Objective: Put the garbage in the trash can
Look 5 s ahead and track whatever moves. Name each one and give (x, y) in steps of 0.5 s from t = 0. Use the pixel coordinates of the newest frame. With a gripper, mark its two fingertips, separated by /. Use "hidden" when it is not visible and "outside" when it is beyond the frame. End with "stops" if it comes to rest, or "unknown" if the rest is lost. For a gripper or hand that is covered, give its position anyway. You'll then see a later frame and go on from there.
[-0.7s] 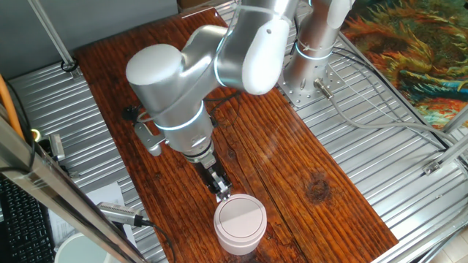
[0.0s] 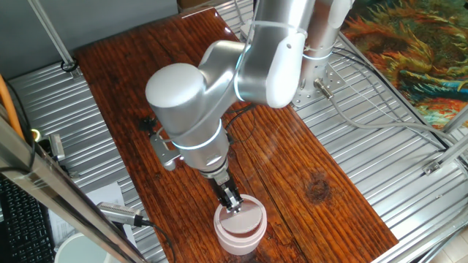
gripper: (235, 208)/(231, 203) (236, 206)/(233, 201) (236, 206)/(233, 201) (237, 206)/(234, 201) (239, 207)/(232, 199) (244, 208)/(232, 194) (238, 201)/(228, 189) (219, 173)/(216, 170) (205, 147)/(205, 147) (202, 141)/(202, 141) (202, 142)/(202, 142)

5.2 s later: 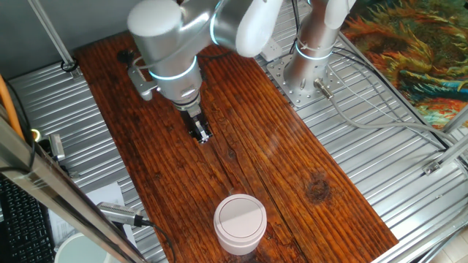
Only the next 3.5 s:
gripper: (202, 141)/(202, 141) (195, 133)/(195, 133) (185, 112)/(185, 112) (182, 100)/(182, 100) (182, 93)/(182, 93) (180, 96)/(180, 96) stops

